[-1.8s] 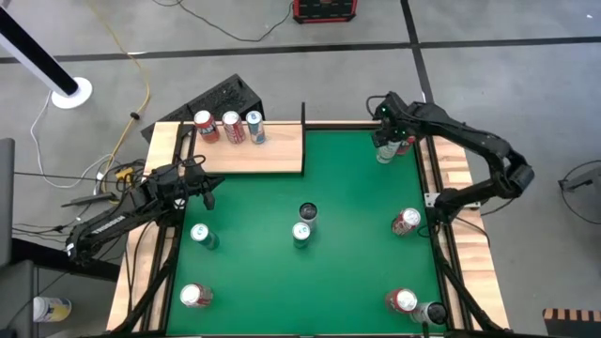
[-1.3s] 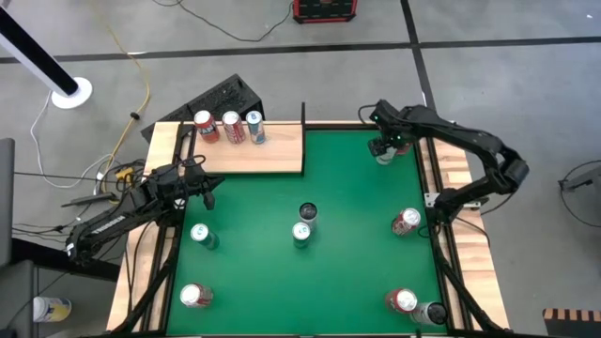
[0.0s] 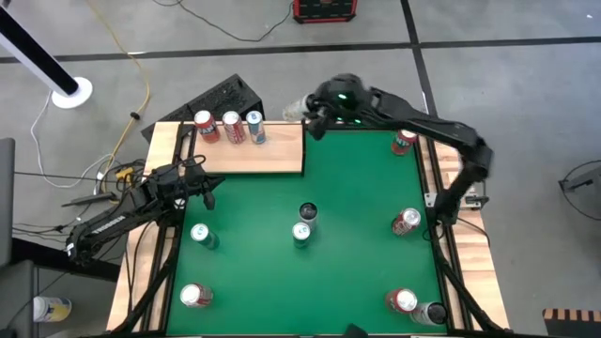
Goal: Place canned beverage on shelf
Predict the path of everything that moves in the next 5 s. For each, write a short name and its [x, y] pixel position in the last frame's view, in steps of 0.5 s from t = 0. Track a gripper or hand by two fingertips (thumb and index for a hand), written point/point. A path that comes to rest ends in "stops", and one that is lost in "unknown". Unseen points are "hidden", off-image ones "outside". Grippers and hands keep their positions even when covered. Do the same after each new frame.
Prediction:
tall silver can with black lid: [300, 109] [294, 117] [288, 125] [287, 125] [285, 122] stops
human hand: outside outside [317, 332]/[320, 313] [319, 329]/[322, 307] [319, 327]/[322, 303] [317, 329]/[321, 305] [314, 333]/[320, 311] [310, 334]/[318, 313] [306, 335]/[314, 315] [302, 336]/[311, 317] [300, 336]/[309, 319]
robot's right gripper: [305, 111]/[315, 98] [290, 118]/[297, 106] [286, 127]/[291, 115] [290, 126]/[294, 114] [289, 129]/[295, 111] [288, 127]/[295, 109] [281, 120]/[292, 105] [275, 107]/[291, 96] [275, 104]/[292, 94] stops

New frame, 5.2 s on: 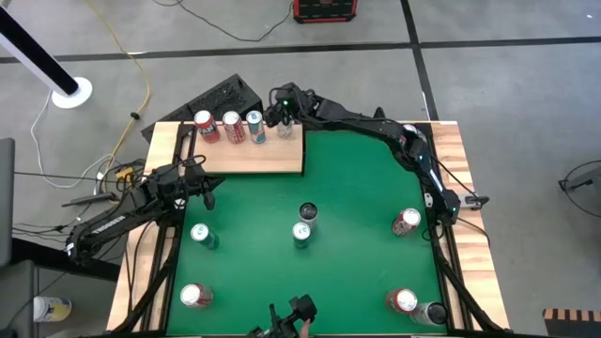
human hand: [300, 336]/[309, 320] [300, 336]/[310, 321] [301, 336]/[311, 323] [301, 336]/[308, 321] [300, 336]/[306, 319] [310, 334]/[316, 318] [320, 330]/[326, 316] [329, 323]/[333, 308] [329, 324]/[333, 309] [329, 325]/[333, 310] outside
robot's right gripper: [271, 106]/[289, 98] [272, 106]/[291, 99] [274, 108]/[292, 101] [274, 112]/[287, 105] [272, 121]/[281, 110] [275, 121]/[282, 109] [278, 121]/[283, 109] [282, 119]/[285, 106] stops

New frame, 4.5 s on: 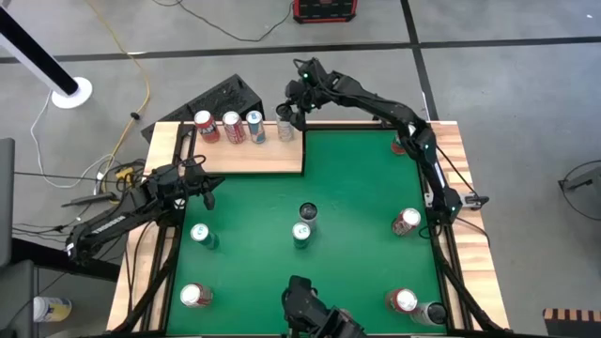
robot's left gripper: [226, 177]/[226, 177] [226, 177]/[226, 177] [226, 177]/[226, 177] [226, 177]/[226, 177] [229, 176]/[229, 176] [226, 166]/[226, 166] [223, 161]/[223, 161] stops
robot's right gripper: [281, 122]/[285, 108] [281, 119]/[285, 103] [289, 112]/[294, 95] [315, 161]/[312, 142] [340, 212]/[336, 189] [351, 222]/[352, 199] [348, 232]/[348, 211] [354, 269]/[359, 250] [389, 296]/[404, 279] [401, 303]/[418, 288] [400, 305]/[416, 290]

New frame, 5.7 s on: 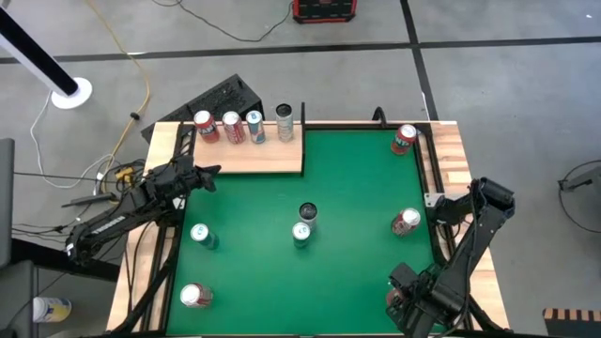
red soda can: [401, 300] [399, 300] [399, 300] [399, 300] [399, 300] [398, 300] [398, 300] [397, 300] [396, 300] [393, 298] [383, 289]
robot's right gripper: [398, 304]/[414, 290] [395, 308]/[410, 293] [399, 308]/[415, 292] [397, 310]/[412, 295] [396, 309]/[411, 294] [396, 309]/[411, 294] [394, 308]/[410, 293] [394, 308]/[409, 292] [392, 307]/[407, 292] [388, 303]/[403, 288] [378, 292]/[392, 278]

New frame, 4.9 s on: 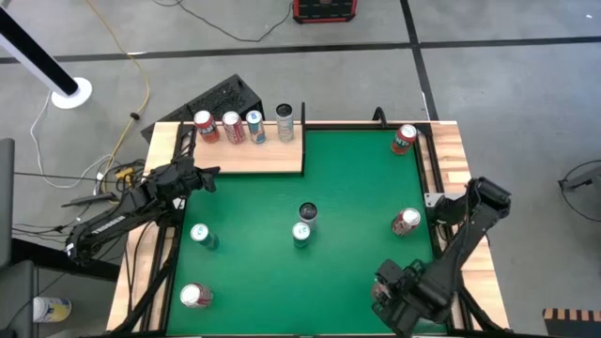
red soda can: [386, 293] [370, 273] [359, 244] [347, 215] [356, 203] [364, 191] [372, 178] [364, 177] [358, 178] [350, 178] [340, 174]
robot's left gripper: [220, 167]/[220, 167] [220, 167]/[220, 167] [221, 167]/[221, 167] [227, 171]/[227, 171] [227, 170]/[228, 171] [227, 170]/[231, 179] [227, 169]/[231, 179] [227, 169]/[231, 179] [227, 171]/[231, 180] [230, 175]/[230, 186] [231, 175]/[229, 186]
robot's right gripper: [381, 295]/[395, 281] [366, 279]/[379, 264] [351, 253]/[361, 236] [351, 233]/[359, 217] [357, 218]/[367, 204] [360, 185]/[373, 172] [357, 189]/[368, 176] [355, 178]/[367, 164] [354, 187]/[365, 175] [346, 183]/[355, 171] [338, 181]/[347, 168]

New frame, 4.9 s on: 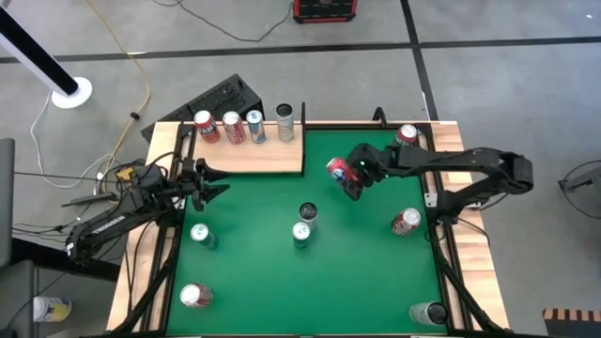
red soda can: [344, 174] [326, 177] [307, 180] [293, 183] [293, 182] [293, 180] [284, 176] [264, 165] [244, 153] stops
robot's left gripper: [230, 174]/[229, 185] [239, 163]/[239, 177] [264, 155]/[265, 171] [275, 162]/[273, 180] [286, 158]/[285, 180] [298, 164]/[296, 184] [287, 157]/[287, 176] [249, 138]/[256, 155] [239, 133]/[250, 145] [243, 139]/[253, 151] [237, 131]/[252, 147]
robot's right gripper: [342, 183]/[350, 170] [317, 174]/[323, 157] [298, 187]/[300, 168] [296, 192]/[296, 174] [296, 192]/[297, 173] [296, 192]/[297, 173] [298, 189]/[299, 168] stops

